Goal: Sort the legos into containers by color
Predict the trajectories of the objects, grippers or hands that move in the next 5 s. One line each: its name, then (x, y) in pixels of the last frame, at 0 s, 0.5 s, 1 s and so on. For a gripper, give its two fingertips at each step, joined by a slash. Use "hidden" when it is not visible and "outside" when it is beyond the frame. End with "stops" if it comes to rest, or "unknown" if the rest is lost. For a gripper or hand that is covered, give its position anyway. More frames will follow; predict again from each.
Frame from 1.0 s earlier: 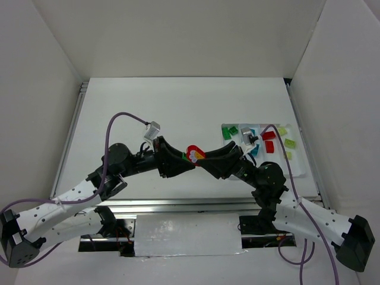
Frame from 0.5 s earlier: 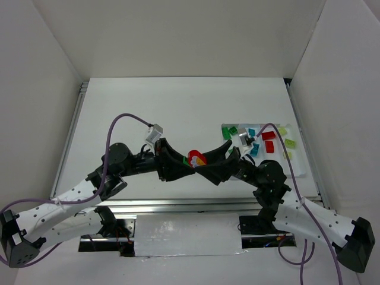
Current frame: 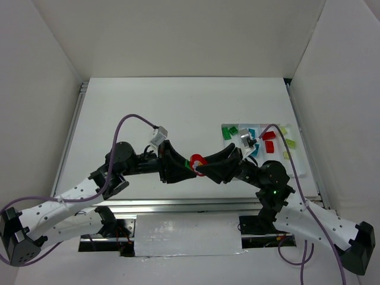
red rounded lego with flower print: (198, 164) hidden hidden hidden (274, 157) hidden (274, 157) stops
green lego: (189, 166) (179, 165) (169, 166) (166, 166) (167, 165) (173, 161) (185, 158) (187, 158) (188, 160) (188, 157) (190, 158)
robot's left gripper: (195, 167)/(196, 174) (184, 167)/(187, 174) (170, 166)/(175, 171) (170, 167)/(175, 171) (170, 166)/(176, 171) (176, 160)/(181, 164) (192, 159)/(195, 162) (191, 159)/(195, 161) (190, 160)/(193, 157) (191, 161)/(194, 157) (186, 162)/(194, 152)
robot's right gripper: (197, 165)/(197, 159) (240, 123)/(245, 125) (278, 143)/(281, 149) (277, 151)/(280, 157) (273, 148)/(281, 160) (241, 132)/(256, 143) (196, 170)/(197, 160) (197, 173)/(201, 158) (187, 171)/(195, 156) (184, 162)/(190, 153) (185, 160)/(188, 156)

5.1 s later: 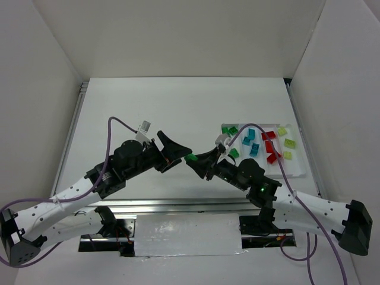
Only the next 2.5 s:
green lego: (191, 159) hidden hidden (228, 159) stops
robot's left gripper: (181, 159)/(190, 150) (144, 149)/(160, 142) (126, 155)/(144, 149) (119, 157)/(139, 151) (94, 153)/(118, 145) (68, 160)/(89, 148)
robot's right gripper: (187, 160)/(190, 156) (229, 144)/(233, 145) (229, 153)/(235, 156) (226, 150)/(243, 158) (253, 138)/(272, 143) (308, 159)/(330, 164)

